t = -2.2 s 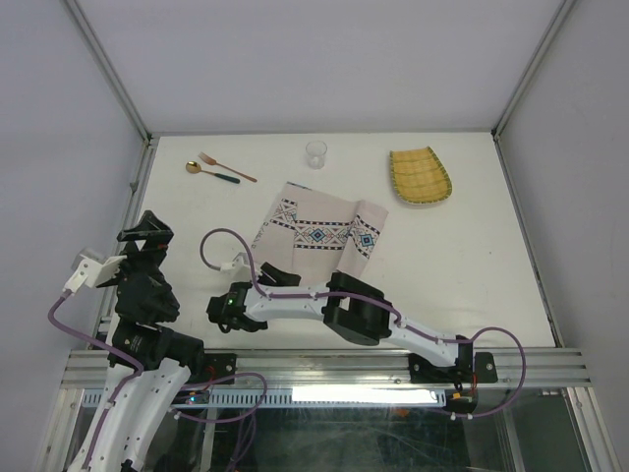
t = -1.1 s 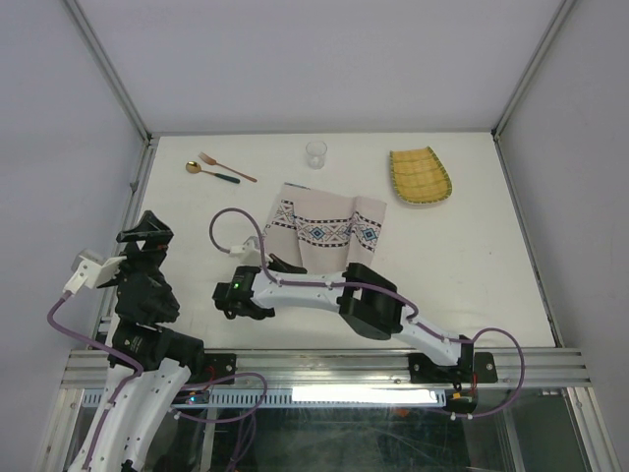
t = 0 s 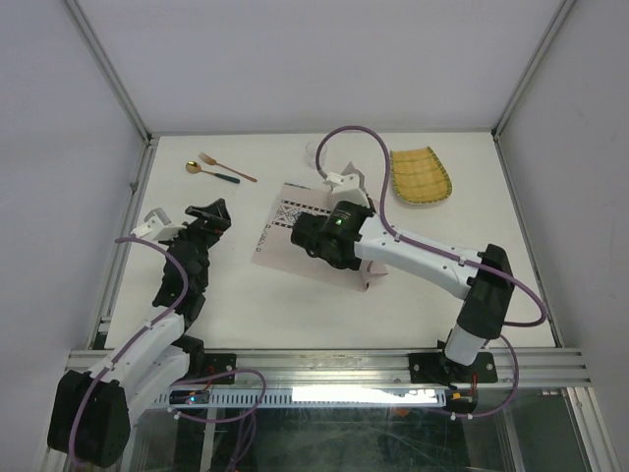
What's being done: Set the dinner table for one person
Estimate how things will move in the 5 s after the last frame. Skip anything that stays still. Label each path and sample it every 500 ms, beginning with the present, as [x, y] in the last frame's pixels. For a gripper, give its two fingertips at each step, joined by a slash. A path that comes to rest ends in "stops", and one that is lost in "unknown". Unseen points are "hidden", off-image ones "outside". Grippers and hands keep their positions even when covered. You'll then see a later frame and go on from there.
pink patterned placemat: [322, 234] [335, 234] [347, 236] [357, 240] [371, 247] stops
robot's left gripper: [199, 218]/[220, 199] [221, 211]/[242, 196] [256, 200]/[279, 190] [275, 194]/[298, 186] [292, 189]/[315, 183] [306, 191]/[327, 189] [297, 212]/[318, 207] [270, 217]/[296, 205] [239, 250]/[265, 231] [236, 272]/[260, 251] [247, 264]/[270, 243]
robot's right gripper: [384, 222]/[384, 222] [430, 228]/[430, 228] [449, 233]/[449, 233] [452, 235]/[456, 235] [442, 234]/[482, 236] [427, 232]/[439, 231] [414, 227]/[440, 228] [393, 231]/[419, 231] [389, 235]/[415, 234] stops

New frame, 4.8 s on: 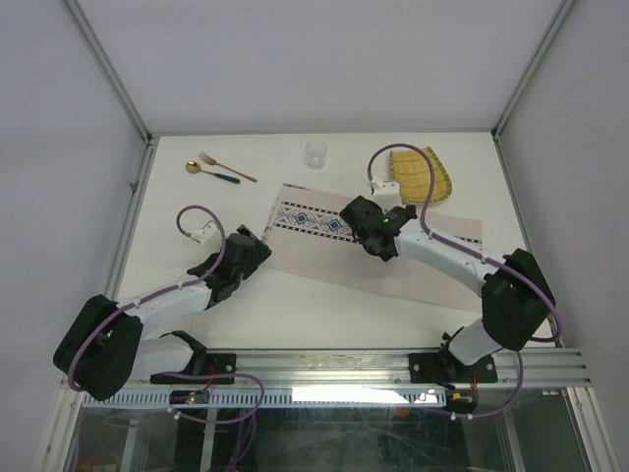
pink patterned placemat: [371, 247] [371, 247] [371, 247] [371, 247] [368, 248] [365, 249] [356, 253] stops
robot's left gripper: [243, 268]/[266, 247] [252, 262]/[273, 240] [254, 262]/[269, 247] [257, 263]/[262, 258] [258, 263]/[259, 262] [251, 269]/[252, 268] [240, 276]/[241, 275] stops
robot's right gripper: [387, 239]/[413, 238] [388, 241]/[415, 239] [389, 241]/[415, 239] [391, 243]/[417, 242] [392, 244]/[418, 242] [395, 244]/[421, 243] [403, 250]/[423, 249] [401, 280]/[405, 280] [405, 310]/[409, 310] [398, 315]/[402, 315] [395, 304]/[399, 304]

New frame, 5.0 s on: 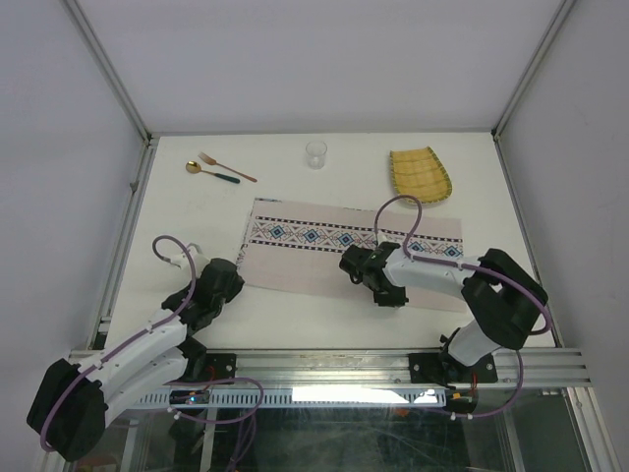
pink patterned placemat: [353, 254] [348, 251] [345, 249] [342, 247] [340, 246] [337, 243] [334, 239] [332, 236] stops
robot's left gripper: [237, 277]/[237, 277] [233, 280]/[234, 280] [232, 282]/[232, 281] [231, 281]/[231, 280] [230, 280]/[231, 280] [229, 279]/[229, 278] [227, 274]/[227, 274] [226, 272]/[226, 271] [225, 265]/[226, 264] stops
robot's right gripper: [395, 303]/[399, 303] [393, 293]/[397, 293] [392, 291]/[396, 291] [392, 291]/[396, 290] [391, 290]/[395, 288] [389, 283]/[393, 282] [387, 277]/[390, 276] stops

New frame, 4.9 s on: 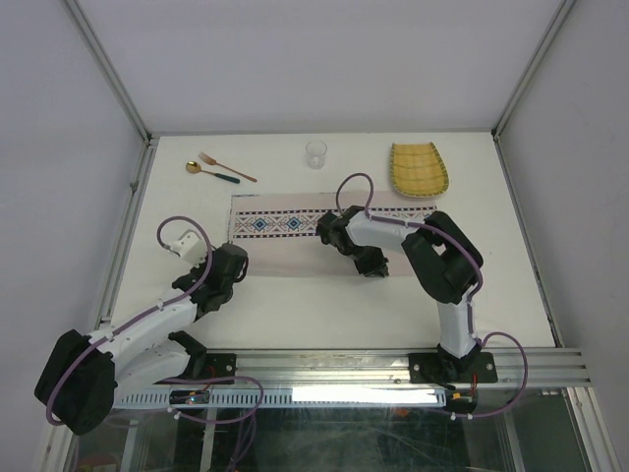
robot's left gripper: [225, 263]/[226, 263] [224, 256]/[224, 256] [222, 254]/[223, 253] [214, 254]/[222, 247] [202, 258]/[219, 241] [199, 250]/[219, 230] [218, 237]/[225, 232] [242, 234]/[242, 233] [249, 243]/[249, 242] stops
robot's right gripper: [384, 273]/[387, 272] [381, 270]/[384, 268] [379, 268]/[383, 266] [379, 268]/[382, 266] [368, 262]/[380, 258] [367, 220]/[399, 218] [387, 223]/[387, 223] [362, 237]/[362, 237] [355, 244]/[355, 244] [363, 250]/[363, 250] [366, 252]/[366, 252]

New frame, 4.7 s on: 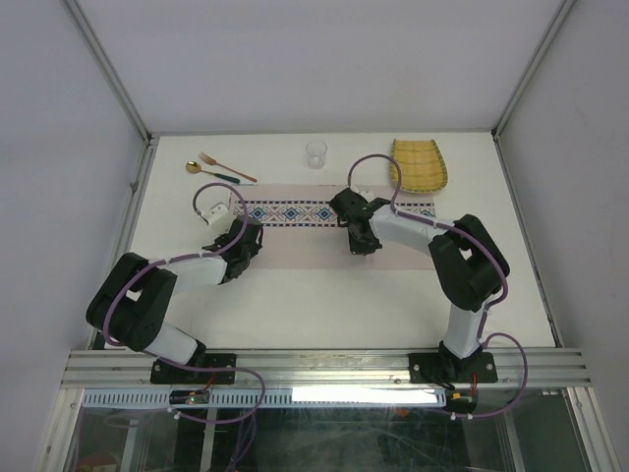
robot's left gripper: [248, 244]/[249, 244] [247, 247]/[247, 247] [245, 251]/[246, 250] [248, 255]/[248, 255] [247, 261]/[248, 260] [245, 264]/[246, 263] [249, 234]/[250, 234] [265, 228]/[265, 227] [269, 189]/[270, 189] [261, 177]/[262, 176] [258, 183]/[258, 183]
robot's right gripper: [366, 252]/[366, 252] [366, 252]/[366, 252] [367, 251]/[367, 251] [368, 250]/[368, 250] [370, 248]/[370, 248] [370, 247]/[370, 247] [376, 229]/[376, 229] [398, 218]/[398, 218] [387, 208]/[387, 208] [393, 211]/[393, 211] [412, 230]/[412, 230]

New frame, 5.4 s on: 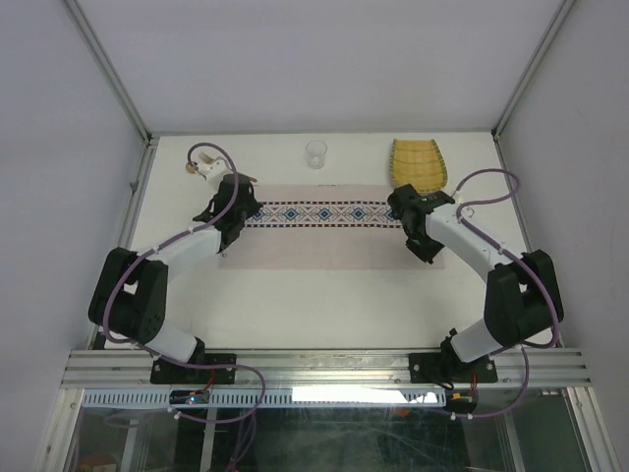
robot's left gripper: [253, 199]/[253, 199] [255, 195]/[256, 195] [264, 177]/[264, 177] [267, 180]/[267, 179] [266, 182]/[267, 182] [265, 185]/[265, 185] [263, 187]/[264, 186] [263, 168]/[264, 168] [258, 242]/[258, 242] [237, 262]/[237, 261] [229, 278]/[230, 278]
robot's right gripper: [428, 259]/[428, 259] [423, 251]/[423, 251] [397, 226]/[397, 226] [393, 225]/[393, 225] [393, 227]/[393, 227] [393, 227]/[393, 227] [393, 227]/[393, 227] [393, 228]/[393, 228] stops

